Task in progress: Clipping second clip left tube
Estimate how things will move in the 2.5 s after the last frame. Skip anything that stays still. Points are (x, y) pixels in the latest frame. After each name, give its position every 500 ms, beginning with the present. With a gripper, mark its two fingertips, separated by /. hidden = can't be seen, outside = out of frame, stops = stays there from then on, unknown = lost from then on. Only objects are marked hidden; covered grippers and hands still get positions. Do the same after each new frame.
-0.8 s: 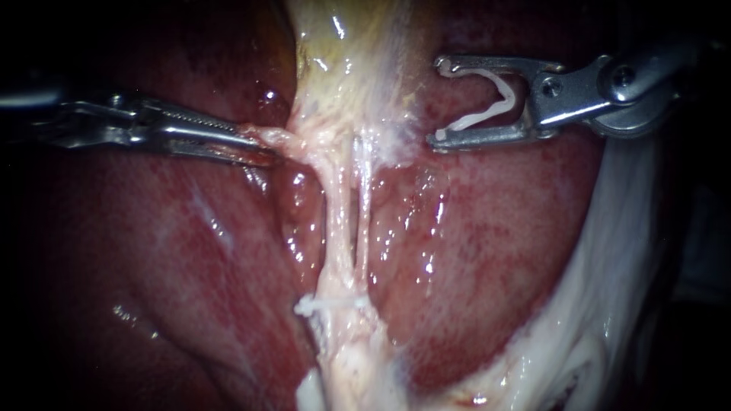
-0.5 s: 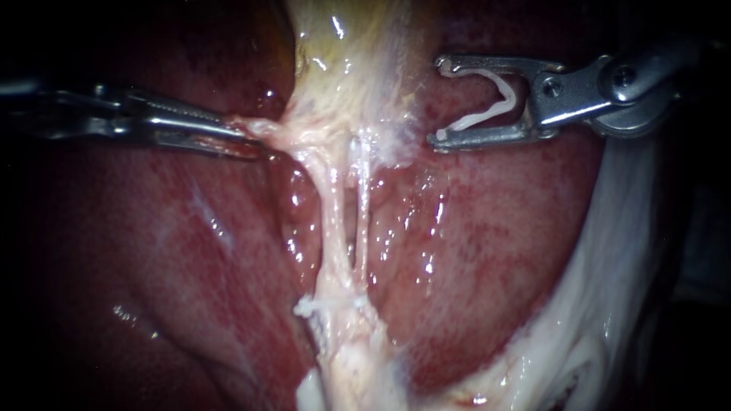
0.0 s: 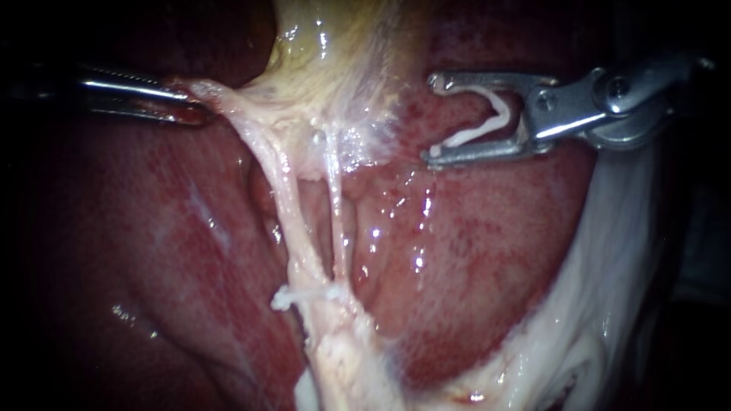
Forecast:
white surgical clip: (473, 118) (395, 228) (372, 253) (351, 267) (324, 274) (304, 294)
right clip applier gripper: (432, 82)/(425, 159) (352, 200)/(345, 273) (331, 229)/(324, 294) (312, 244)/(302, 303) (287, 254)/(276, 308) (264, 279)/(257, 331)

